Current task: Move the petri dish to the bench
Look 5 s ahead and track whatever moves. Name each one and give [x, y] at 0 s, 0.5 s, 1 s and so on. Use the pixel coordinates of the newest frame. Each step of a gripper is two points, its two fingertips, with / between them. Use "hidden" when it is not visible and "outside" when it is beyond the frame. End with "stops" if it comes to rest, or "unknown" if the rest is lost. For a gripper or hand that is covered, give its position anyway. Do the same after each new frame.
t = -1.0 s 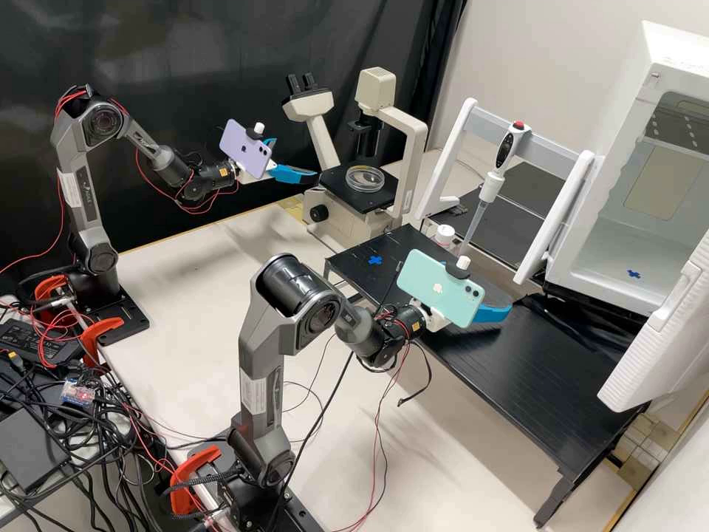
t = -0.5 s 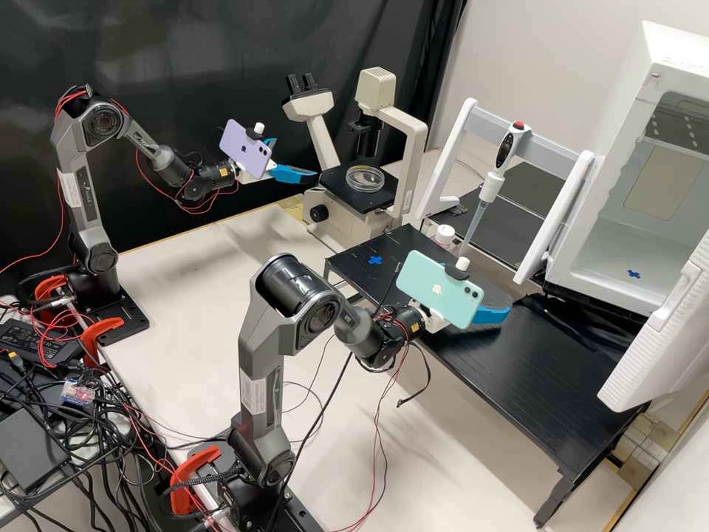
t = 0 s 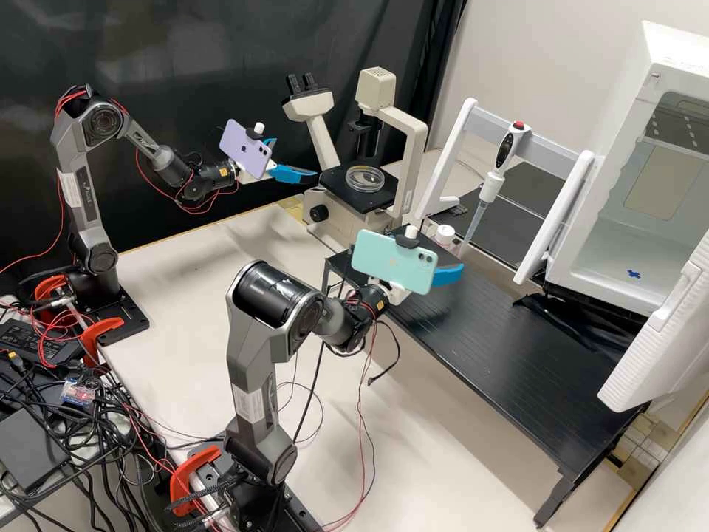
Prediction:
robot's right gripper: [462, 269]/[401, 241] [403, 210]/[339, 199] [376, 170]/[314, 169] [391, 160]/[332, 158] [392, 171]/[335, 163] [393, 181]/[338, 173] [381, 192]/[353, 185] [382, 197]/[355, 189] stops

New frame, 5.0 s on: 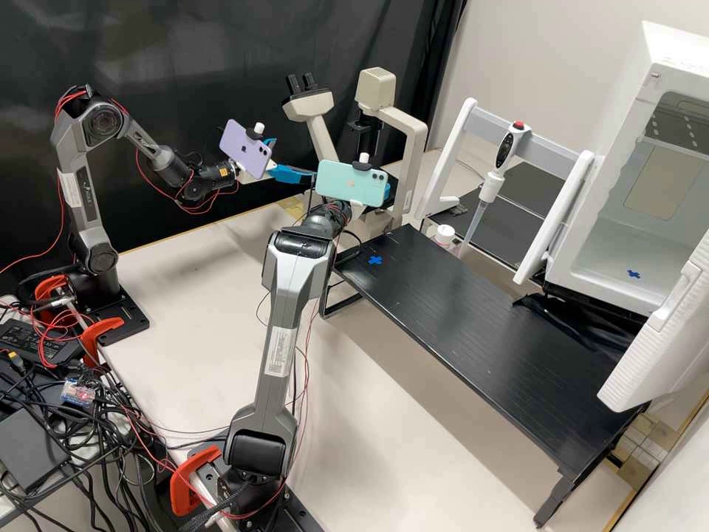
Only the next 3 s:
clear petri dish: [363, 181] [350, 189] [359, 214] [374, 244] [385, 257] [391, 263] [390, 264]
robot's right gripper: [379, 199]/[351, 191] [368, 193]/[338, 187] [373, 215]/[341, 207] [387, 247]/[355, 237] [406, 266]/[375, 252] [420, 275]/[360, 249] [407, 259]/[344, 238]

